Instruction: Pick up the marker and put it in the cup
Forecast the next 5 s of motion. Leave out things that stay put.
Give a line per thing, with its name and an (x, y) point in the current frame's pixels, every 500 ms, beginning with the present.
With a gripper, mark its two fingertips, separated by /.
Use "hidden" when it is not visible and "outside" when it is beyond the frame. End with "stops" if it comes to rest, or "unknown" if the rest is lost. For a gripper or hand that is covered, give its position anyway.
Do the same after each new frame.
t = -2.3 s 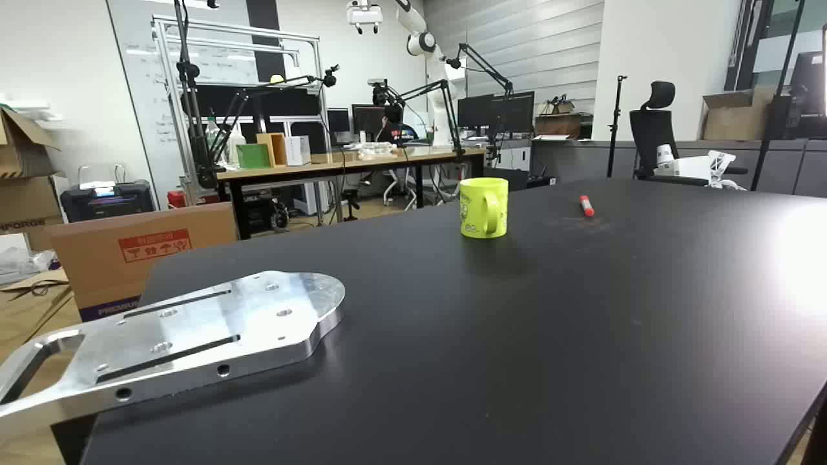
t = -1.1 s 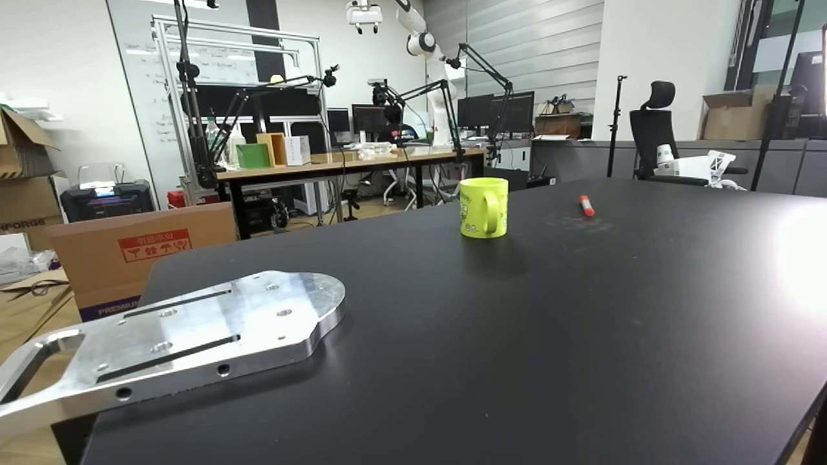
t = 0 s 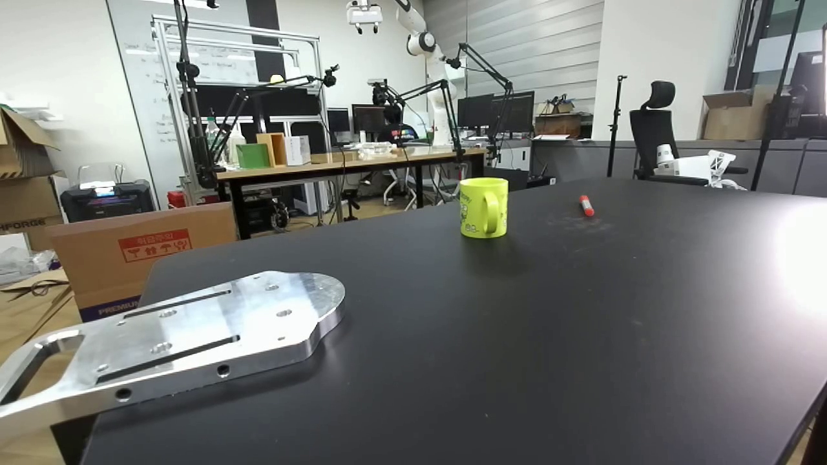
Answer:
gripper: outside outside outside (708, 12)/(656, 9) (638, 86)/(593, 85) (618, 127)/(574, 126) (621, 156)/(576, 155) (613, 158)/(569, 155) (611, 184)/(569, 178) (614, 197)/(571, 191) (613, 204)/(571, 197)

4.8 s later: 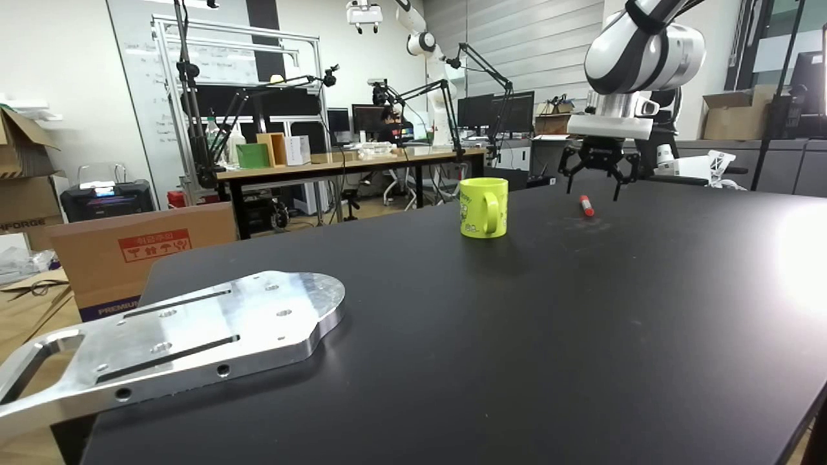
red-capped marker: (587, 205) (587, 205) (582, 193) (578, 180) (569, 162) (531, 112) (521, 95) (521, 95) (506, 112) (485, 140) (481, 165)
gripper: (613, 200)/(570, 193) (615, 211)/(574, 205) (607, 212)/(587, 210) (616, 209)/(606, 209) (569, 167)/(560, 166) (530, 116)/(520, 115) (523, 95)/(513, 94) (523, 96)/(513, 95) (507, 104)/(496, 102) (488, 139)/(477, 137) (483, 165)/(473, 163)

